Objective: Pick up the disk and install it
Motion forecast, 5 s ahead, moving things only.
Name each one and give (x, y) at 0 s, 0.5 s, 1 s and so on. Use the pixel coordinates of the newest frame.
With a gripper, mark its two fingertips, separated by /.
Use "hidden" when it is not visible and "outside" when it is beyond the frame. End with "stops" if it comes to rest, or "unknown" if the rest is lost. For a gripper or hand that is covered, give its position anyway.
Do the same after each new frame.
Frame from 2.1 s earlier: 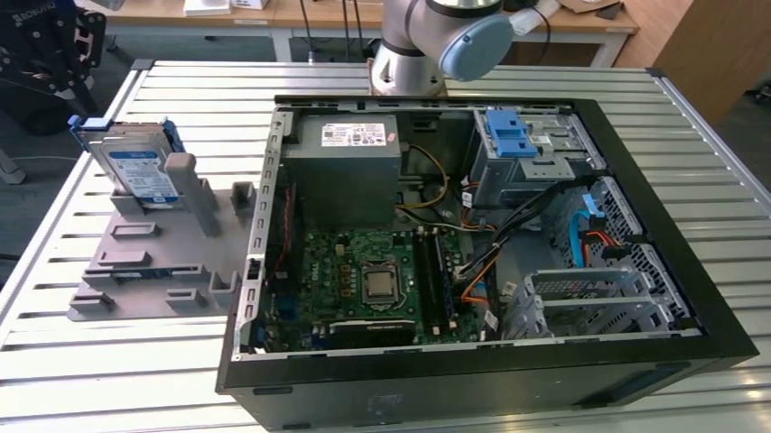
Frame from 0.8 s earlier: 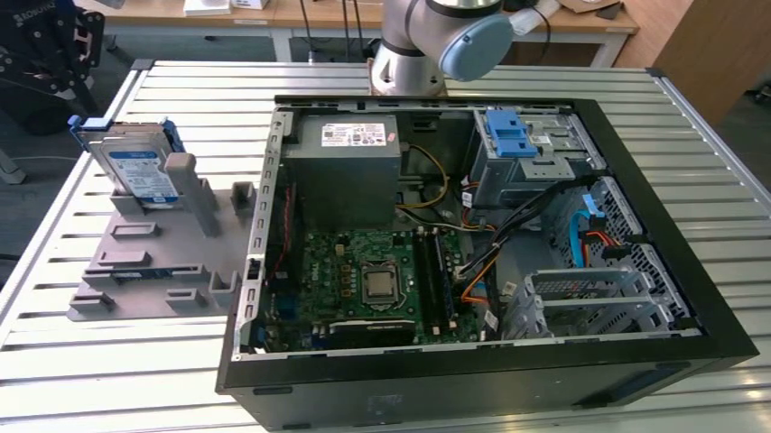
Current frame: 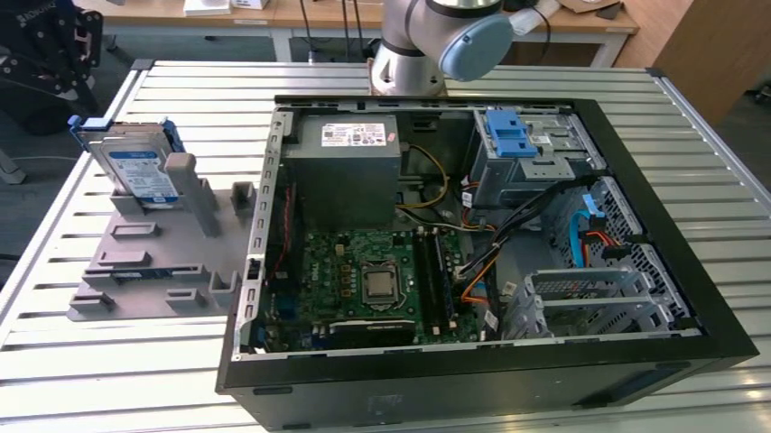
gripper: (90, 110)/(90, 110) (90, 111)/(90, 111) (91, 111)/(91, 112) (91, 111)/(90, 112) (90, 112)/(90, 112) (90, 112)/(90, 113) (91, 112)/(90, 113) (93, 109)/(88, 116) (98, 104)/(83, 122) (100, 102)/(79, 129) (101, 104)/(80, 130)

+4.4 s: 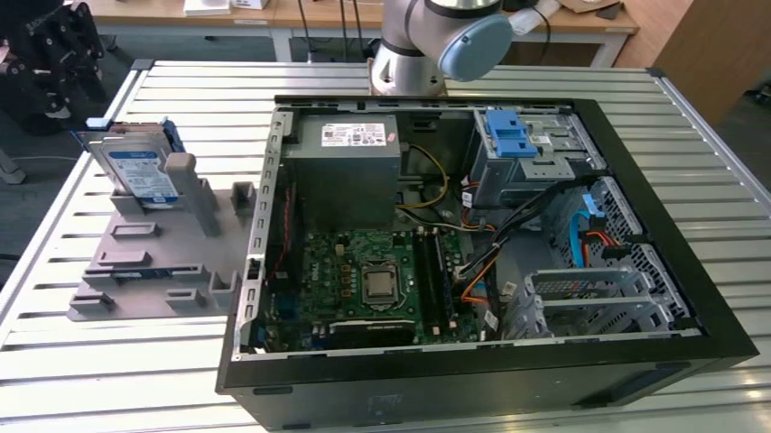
gripper: (100, 103)/(81, 127) (101, 104)/(80, 130) (102, 104)/(81, 131) (102, 105)/(82, 131) (102, 107)/(83, 133) (105, 110)/(86, 136) (109, 113)/(90, 139) (109, 117)/(90, 143) (111, 122)/(93, 148) (111, 128)/(96, 149) (109, 132)/(97, 150)

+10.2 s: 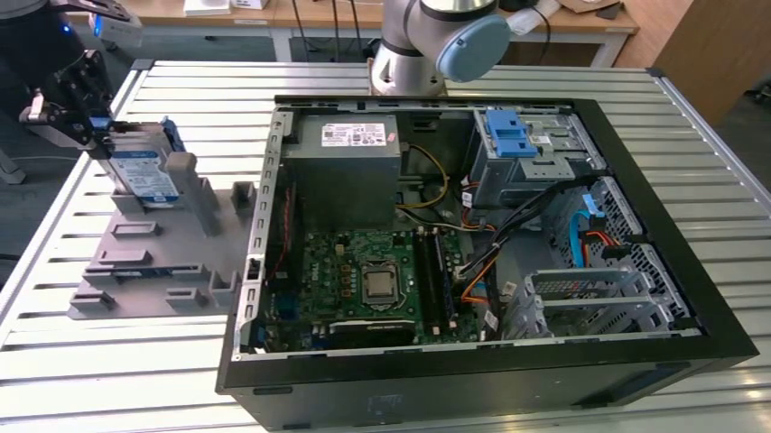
hard disk in blue caddy: (135, 162) (135, 162) (135, 162) (135, 162) (134, 160) (134, 159) (133, 158) (133, 157) (132, 154) (130, 152) (128, 149)
gripper: (112, 140)/(103, 156) (113, 139)/(102, 157) (112, 141)/(104, 156) (112, 141)/(104, 156) (111, 140)/(103, 154) (110, 138)/(102, 152) (109, 137)/(101, 152) (108, 136)/(100, 150) (107, 133)/(99, 148) (105, 130)/(96, 144) (102, 126)/(94, 141)

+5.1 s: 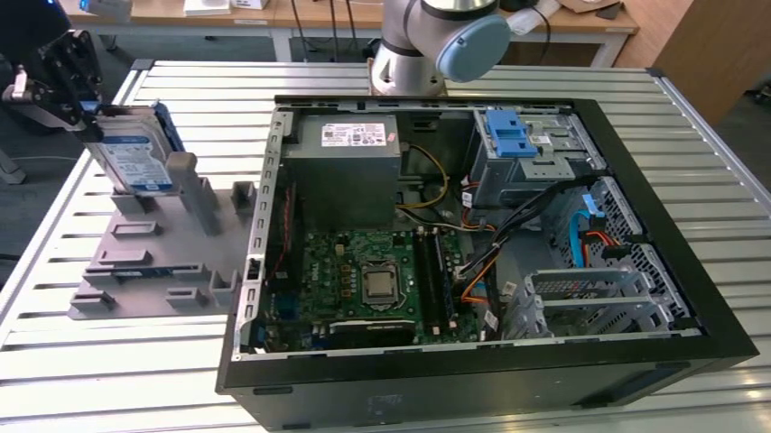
hard disk in blue caddy: (128, 148) (127, 146) (126, 144) (124, 143) (124, 141) (123, 139) (122, 136) (121, 134) (120, 132) stops
gripper: (102, 126)/(93, 140) (99, 121)/(91, 136) (98, 120)/(90, 135) (98, 120)/(89, 134) (96, 117)/(88, 131) (95, 114)/(86, 129) (93, 111)/(84, 126) (91, 109)/(82, 123) (90, 107)/(81, 121) stops

